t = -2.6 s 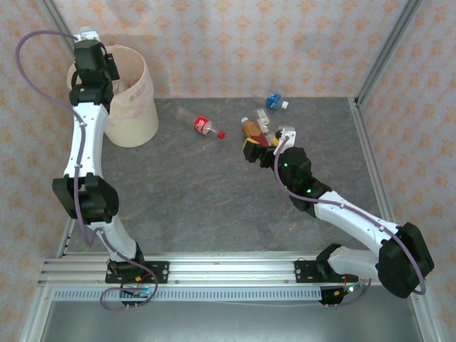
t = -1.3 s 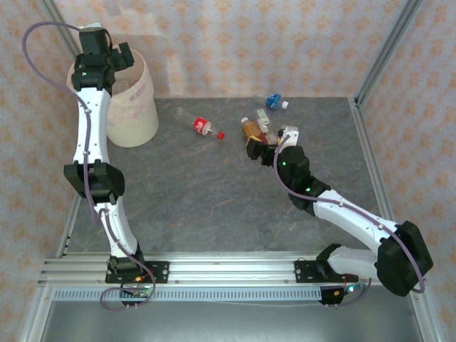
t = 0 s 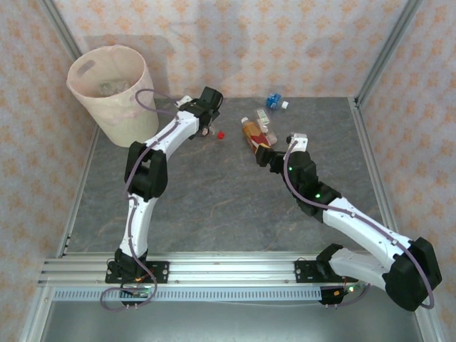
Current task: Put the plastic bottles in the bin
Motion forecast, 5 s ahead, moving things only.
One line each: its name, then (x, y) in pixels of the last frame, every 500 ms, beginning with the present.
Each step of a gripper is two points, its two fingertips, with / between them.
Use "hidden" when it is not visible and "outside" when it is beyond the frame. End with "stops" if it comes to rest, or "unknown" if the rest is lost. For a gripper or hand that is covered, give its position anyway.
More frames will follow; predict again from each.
clear cola bottle with red label: (199, 123) (199, 123) (198, 125) (194, 132) (193, 135) (186, 121) (160, 91) (119, 56) (108, 51) (118, 67) (126, 78)
robot's left gripper: (189, 129)/(205, 113) (185, 127)/(198, 110) (188, 128)/(200, 117) (187, 135)/(199, 128) (189, 135)/(201, 131) (184, 116)/(198, 114) (154, 84)/(170, 83) (96, 40)/(115, 37) (89, 32)/(107, 29) (102, 55)/(119, 54) (81, 53)/(110, 41)
robot's right gripper: (263, 145)/(289, 147) (263, 146)/(289, 148) (262, 147)/(287, 149) (262, 147)/(287, 149) (256, 145)/(281, 145) (249, 143)/(271, 142) (249, 142)/(271, 141) stops

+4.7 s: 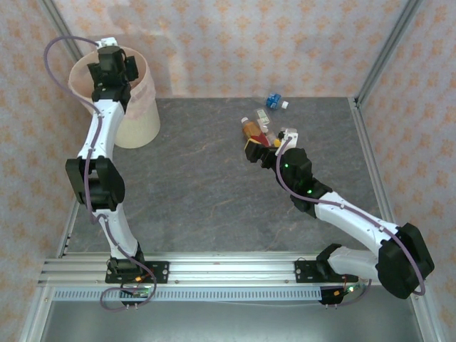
clear cola bottle with red label: (123, 73) (128, 81) (124, 81) (118, 82) stops
amber tea bottle with red and gold label: (256, 138) (256, 138) (256, 138) (256, 138) (256, 138) (256, 138) (255, 138) (251, 139) (238, 139) (222, 140) (214, 139)
robot's left gripper: (97, 66)/(123, 61) (80, 48)/(108, 33) (109, 81)/(124, 71) (93, 68)/(114, 52) (115, 83)/(137, 67) (136, 114)/(156, 98) (125, 133)/(146, 116) (137, 135)/(157, 120) (187, 136)/(204, 125) (210, 137)/(228, 127) (214, 136)/(227, 130)
robot's right gripper: (251, 140)/(274, 141) (251, 141)/(274, 142) (251, 141)/(274, 142) (251, 142)/(274, 143) (259, 134)/(283, 137) (256, 144)/(279, 141) (250, 145)/(271, 140) (251, 150)/(264, 147) (234, 153)/(246, 149) (221, 155)/(230, 151) (219, 156)/(228, 152)

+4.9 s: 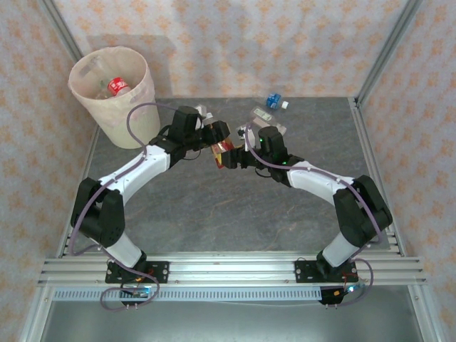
amber tea bottle with red and gold label: (219, 143) (190, 127) (141, 87) (117, 67) (120, 70) stops
robot's left gripper: (214, 136)/(228, 130) (203, 133)/(216, 127) (108, 66)/(124, 55) (97, 58)/(112, 48) (103, 60)/(116, 50) (97, 61)/(117, 43) (105, 60)/(124, 42) (135, 77)/(157, 63) (166, 116)/(186, 104) (152, 127)/(174, 114) (148, 128)/(170, 115)
robot's right gripper: (219, 156)/(228, 152) (221, 151)/(237, 142) (239, 139)/(262, 132) (242, 136)/(265, 131) (243, 136)/(266, 131) (244, 136)/(267, 132) (244, 136)/(268, 131) (266, 130)/(290, 131) (269, 137)/(291, 130) (272, 135)/(288, 124) (270, 137)/(280, 128)

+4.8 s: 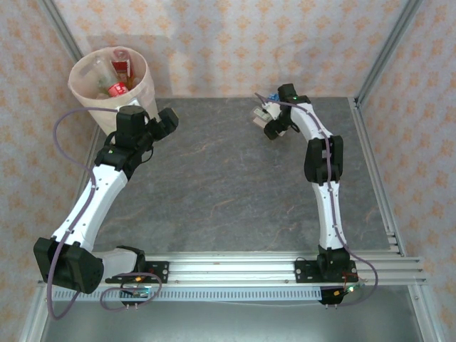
clear square bottle with green neck band: (269, 122) (268, 123) (266, 128) (254, 129) (240, 134) (232, 137) (229, 138) (225, 140) (179, 114) (133, 89) (87, 67)
robot's left gripper: (148, 128)/(170, 115) (147, 129)/(170, 116) (155, 133)/(177, 119) (182, 132)/(202, 121) (208, 137)/(226, 128) (216, 127)/(237, 119) (218, 133)/(236, 128) (219, 135)/(231, 131) (193, 122)/(205, 117) (127, 82)/(142, 75) (54, 64)/(67, 52)
robot's right gripper: (270, 134)/(282, 124) (272, 139)/(278, 133) (271, 148)/(277, 143) (250, 154)/(258, 152) (234, 157)/(241, 155) (226, 162)/(232, 160) (223, 162)/(228, 160) (222, 163)/(237, 156) (243, 147)/(265, 141) (250, 139)/(275, 136) (254, 140)/(279, 137)

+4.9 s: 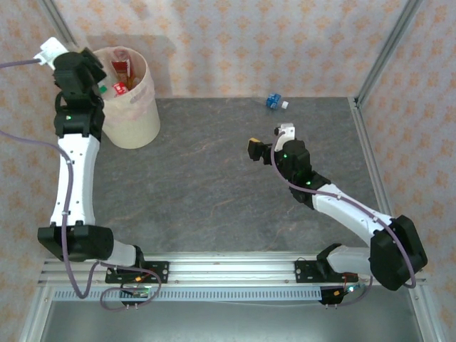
clear square bottle with green neck band: (91, 70) (70, 56) (85, 76) (97, 77) (109, 78) (120, 79) (128, 79) (135, 80) (140, 81) stops
robot's left gripper: (67, 65)/(82, 54) (44, 54)/(56, 42) (66, 69)/(78, 59) (63, 73)/(87, 56) (86, 70)/(109, 54) (105, 73)/(127, 58) (102, 84)/(123, 67) (117, 72)/(136, 54) (131, 65)/(150, 49) (123, 67)/(145, 51) (156, 102)/(175, 91)
robot's right gripper: (254, 139)/(278, 137) (256, 138)/(281, 138) (259, 138)/(284, 138) (259, 138)/(284, 138) (259, 139)/(284, 139) (259, 139)/(285, 139) (259, 139)/(284, 140) (260, 140)/(285, 140) (261, 141)/(286, 141) (272, 126)/(297, 126) (269, 110)/(290, 102)

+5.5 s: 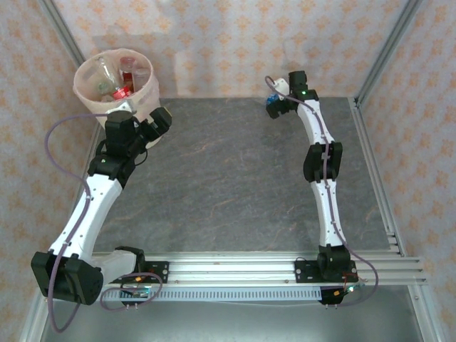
clear water bottle with blue label: (269, 100) (269, 100) (268, 100) (266, 99) (266, 98) (263, 100) (249, 126) (231, 128) (225, 131) (203, 122) (155, 108)
robot's left gripper: (144, 127)/(164, 113) (139, 130)/(160, 114) (141, 130)/(162, 115) (141, 130)/(162, 115) (142, 131)/(163, 116) (173, 133)/(193, 122) (203, 133)/(219, 122) (225, 128)/(240, 117) (227, 125)/(236, 119) (209, 116)/(220, 110) (127, 90)/(145, 83)
robot's right gripper: (271, 110)/(288, 99) (278, 113)/(292, 104) (273, 111)/(284, 103) (273, 111)/(277, 107) (274, 110)/(278, 108) (270, 112)/(275, 110) (251, 147)/(256, 146) (233, 146)/(237, 145) (231, 150)/(235, 149) (241, 141)/(260, 134) (265, 128)/(290, 130)

